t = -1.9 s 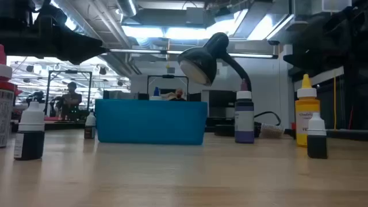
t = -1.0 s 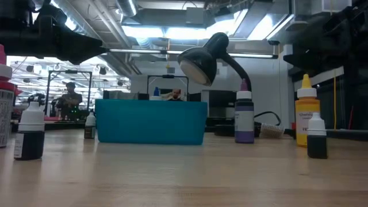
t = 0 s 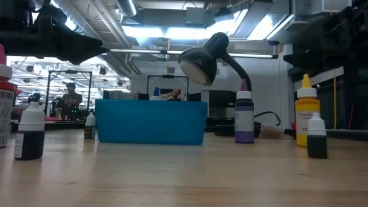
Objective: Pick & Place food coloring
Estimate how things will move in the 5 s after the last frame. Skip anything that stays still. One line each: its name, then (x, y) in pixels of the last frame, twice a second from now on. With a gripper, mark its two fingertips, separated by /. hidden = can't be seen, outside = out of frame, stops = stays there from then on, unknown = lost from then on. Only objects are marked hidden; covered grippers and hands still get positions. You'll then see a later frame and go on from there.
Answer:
robot's right gripper: (296, 45)/(283, 59) (296, 45)/(283, 59) (296, 45)/(283, 59) (296, 45)/(283, 59) (296, 48)/(283, 57) (296, 48)/(283, 57) (296, 47)/(283, 57) (298, 33)/(285, 48) outside/(271, 14) outside outside

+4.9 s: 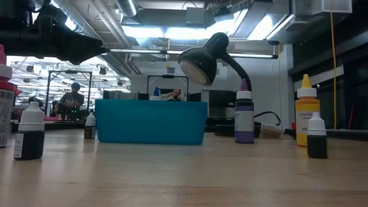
small dark green dropper bottle: (317, 136) (317, 136) (317, 136) (317, 136) (317, 136) (317, 136) (317, 136) (311, 125) (278, 97) (229, 64) (206, 65)
robot's right gripper: outside outside outside/(297, 30) (346, 99)/(312, 96) (322, 135)/(298, 121) (318, 151)/(298, 138) (316, 149)/(302, 140) (312, 144)/(306, 140) (272, 74)/(267, 77) (217, 42)/(216, 46) (193, 63)/(194, 65)

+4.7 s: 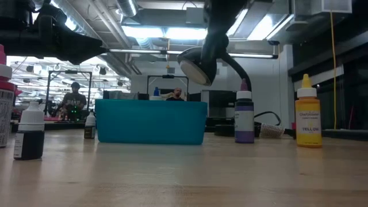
small dark green dropper bottle: (209, 51) (203, 74) (197, 98) (191, 122) (193, 128) stops
robot's right gripper: (206, 51)/(205, 54) (191, 73)/(191, 74) (179, 96)/(180, 97) (183, 116)/(184, 116) (184, 124)/(184, 124) (188, 125)/(188, 125) (184, 103)/(184, 105) (217, 55)/(211, 60) (275, 10)/(257, 23) outside/(300, 19) outside/(357, 58)

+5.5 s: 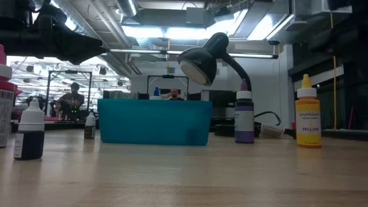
small white-labeled dropper bottle: hidden hidden hidden hidden (358, 40) (260, 51) (201, 64) (180, 80) (174, 106) (178, 124) (179, 127)
robot's right gripper: outside outside outside outside outside/(362, 67) (245, 47)/(245, 52) (195, 58)/(197, 60) (169, 77)/(171, 80) (171, 109)/(174, 111) (176, 118)/(177, 119) (177, 120)/(178, 121)

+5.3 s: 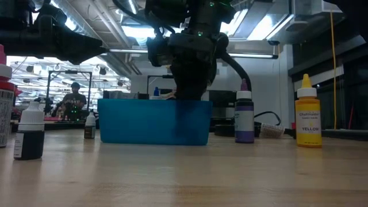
robot's right gripper: (176, 120)/(178, 121) (178, 115)/(180, 117) (175, 81)/(177, 85) (197, 36)/(195, 47) (340, 2)/(308, 26) outside outside outside outside outside outside

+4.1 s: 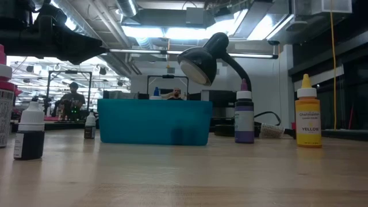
small dark dropper bottle: hidden hidden hidden (348, 33) (260, 17) (209, 19) (177, 49) (167, 90) (170, 114) (173, 124) (173, 127)
robot's right gripper: outside outside outside outside (258, 12)/(253, 20) (204, 13)/(203, 18) (174, 46)/(175, 50) (163, 97)/(165, 98) (167, 115)/(169, 115) (170, 119)/(170, 119) (168, 125)/(169, 124)

